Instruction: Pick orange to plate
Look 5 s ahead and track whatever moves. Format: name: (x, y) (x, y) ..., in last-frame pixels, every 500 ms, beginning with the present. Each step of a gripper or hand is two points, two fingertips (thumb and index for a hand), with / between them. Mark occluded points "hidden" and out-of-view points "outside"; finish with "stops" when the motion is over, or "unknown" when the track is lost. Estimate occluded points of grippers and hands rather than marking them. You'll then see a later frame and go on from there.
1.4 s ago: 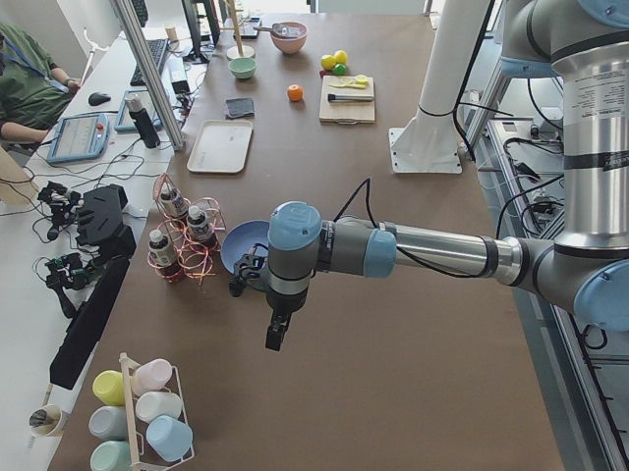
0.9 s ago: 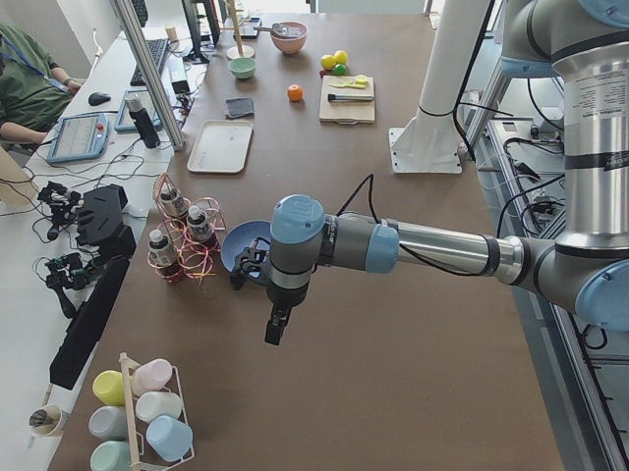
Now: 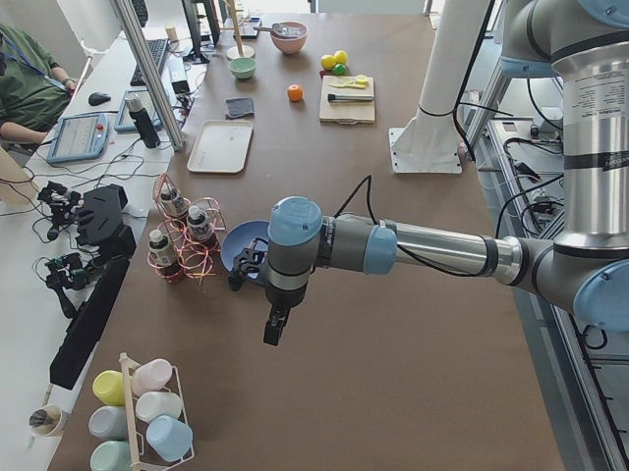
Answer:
robot's left gripper: (274, 343)/(287, 308) (269, 329)/(282, 294) (267, 331)/(280, 296) (259, 324)/(273, 290) stops
robot's right gripper: (309, 4)/outside (314, 2)/outside (315, 2)/outside (315, 3)/outside (314, 3)/outside (312, 2)/outside (313, 3)/outside (305, 11)/(306, 4) (292, 34)/(293, 26) (297, 72)/(299, 63) (296, 87)/(298, 78)

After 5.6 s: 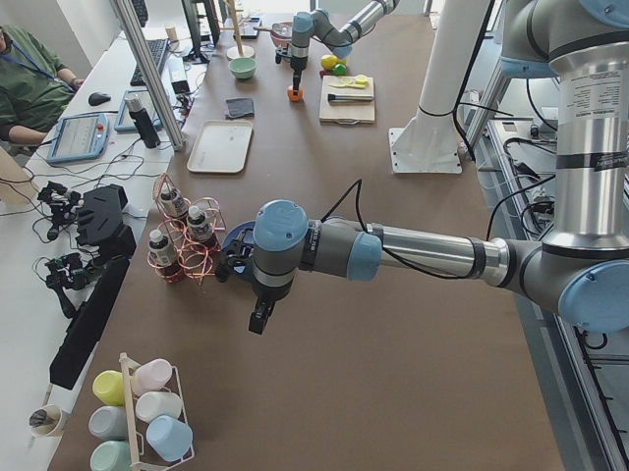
orange: (295, 93) (294, 94) (292, 94) (288, 90) (283, 83) (287, 84) stops
blue plate: (255, 249) (255, 249) (255, 249) (255, 249) (255, 249) (255, 249) (255, 249) (257, 247) (261, 245) (262, 242) (266, 228)
human hand on the left: (47, 133)/(50, 138) (47, 134)/(50, 139) (47, 134)/(49, 139) (49, 130)/(52, 134) (52, 125)/(55, 128) stops
robot's left gripper: (260, 328)/(275, 294) (260, 328)/(275, 294) (261, 330)/(277, 296) (262, 332)/(278, 298) (257, 315)/(267, 282) (252, 293)/(259, 264) (252, 282)/(259, 256) (250, 284)/(258, 260) (253, 282)/(259, 265) (250, 271)/(250, 270) (250, 243)/(251, 241)
robot's right gripper: (294, 95)/(296, 85) (295, 99)/(296, 88) (290, 98)/(292, 90) (279, 91)/(282, 84) (282, 88)/(285, 80) (287, 87)/(290, 80) stops

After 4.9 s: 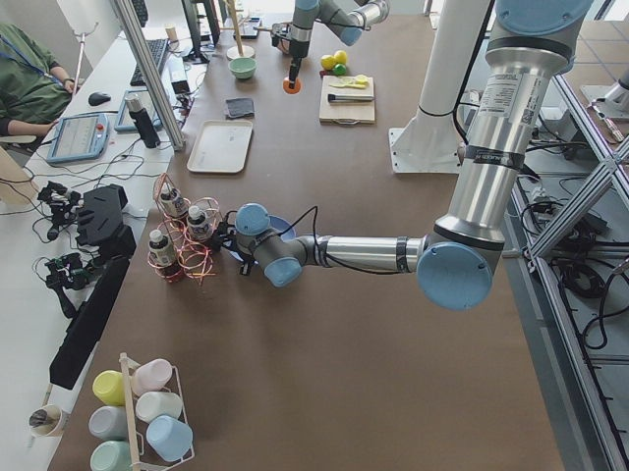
orange: (292, 84) (292, 83) (292, 82) (294, 86) (297, 89) hidden hidden hidden hidden (307, 141) (307, 141)
blue plate: (260, 240) (281, 197) (301, 153) (305, 148) (308, 144) stops
human hand on the left: (53, 123)/(56, 126) (55, 116)/(60, 118) (57, 109)/(64, 110) (56, 104)/(63, 106) (54, 99)/(63, 102) (53, 104)/(62, 108) (52, 111)/(60, 114) (53, 115)/(59, 118) stops
robot's left gripper: (249, 256)/(250, 255) (263, 212)/(263, 211) (302, 173)/(302, 172) (314, 160)/(314, 160) (310, 161)/(309, 154) (300, 163)/(297, 142) (290, 173)/(287, 150) (287, 180)/(285, 157) (287, 180)/(285, 156) (275, 190)/(277, 165) (262, 233)/(270, 205)
robot's right gripper: (290, 90)/(293, 82) (290, 88)/(293, 81) (291, 87)/(293, 80) (292, 88)/(294, 81) (297, 95)/(298, 87) (305, 114)/(306, 106) (306, 138)/(306, 128) (307, 146)/(308, 135) (305, 144)/(305, 131) (293, 128)/(295, 117) (286, 109)/(288, 99)

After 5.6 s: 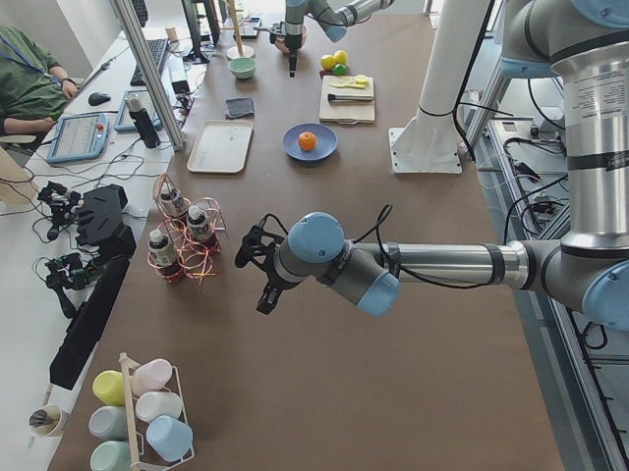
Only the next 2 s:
robot's left gripper: (263, 295)/(279, 263) (263, 334)/(276, 298) (269, 340)/(280, 305) (273, 351)/(284, 315) (268, 332)/(280, 299)
robot's right gripper: (290, 84)/(290, 74) (294, 51)/(293, 43) (302, 20)/(300, 12) (306, 2)/outside outside

